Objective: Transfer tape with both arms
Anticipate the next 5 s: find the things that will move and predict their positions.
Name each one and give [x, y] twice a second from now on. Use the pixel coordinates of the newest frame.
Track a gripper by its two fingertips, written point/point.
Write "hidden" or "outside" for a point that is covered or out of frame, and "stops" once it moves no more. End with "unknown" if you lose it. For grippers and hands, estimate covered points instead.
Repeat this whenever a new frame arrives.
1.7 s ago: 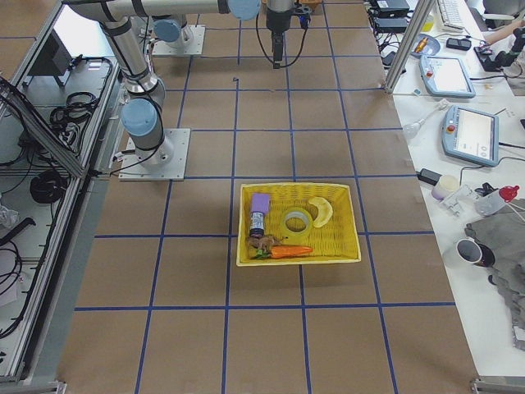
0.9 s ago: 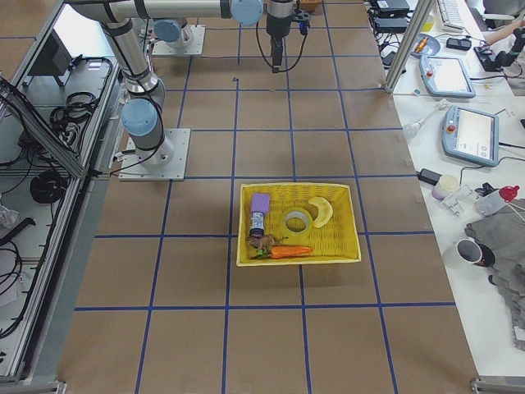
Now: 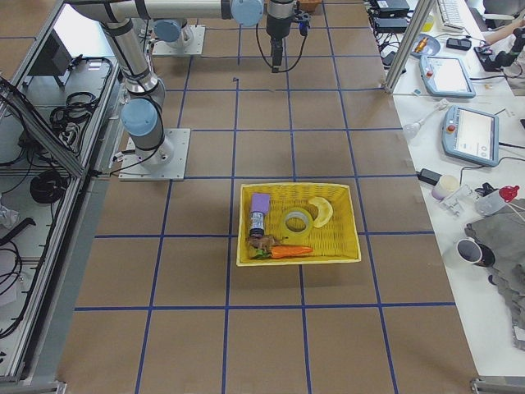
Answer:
yellow tape roll: [296, 223] [296, 223] [296, 223] [296, 223] [296, 223] [296, 223] [296, 223] [300, 221] [307, 193] [315, 148] [310, 124]
robot's right gripper: [274, 57]/[275, 72] [273, 50]/[274, 67] [284, 63]/[284, 81] [314, 120]/[312, 140] [316, 173]/[313, 194] [308, 197]/[303, 218] [302, 203]/[297, 222] [300, 210]/[299, 216] [313, 177]/[313, 182] [317, 112]/[315, 116] [309, 83]/[308, 86]

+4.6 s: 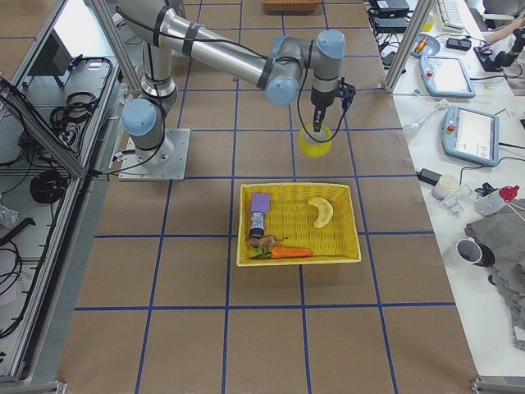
yellow tape roll: [316, 141] [309, 121] [301, 100] [295, 83] [295, 83] [295, 83] [295, 83] [298, 81] [301, 79] hidden hidden
robot's left gripper: outside outside outside outside outside outside/[277, 4] [278, 43]/[290, 51] [286, 69]/[297, 74] [292, 74]/[295, 76] [305, 40]/[307, 42] outside
robot's right gripper: [315, 104]/[314, 108] [309, 82]/[307, 85] [301, 74]/[300, 77] [296, 70]/[295, 75] [301, 59]/[298, 73] [301, 66]/[301, 81] [289, 72]/[288, 85] [291, 74]/[291, 88] [292, 71]/[291, 86] [288, 65]/[291, 81] [287, 63]/[291, 79]

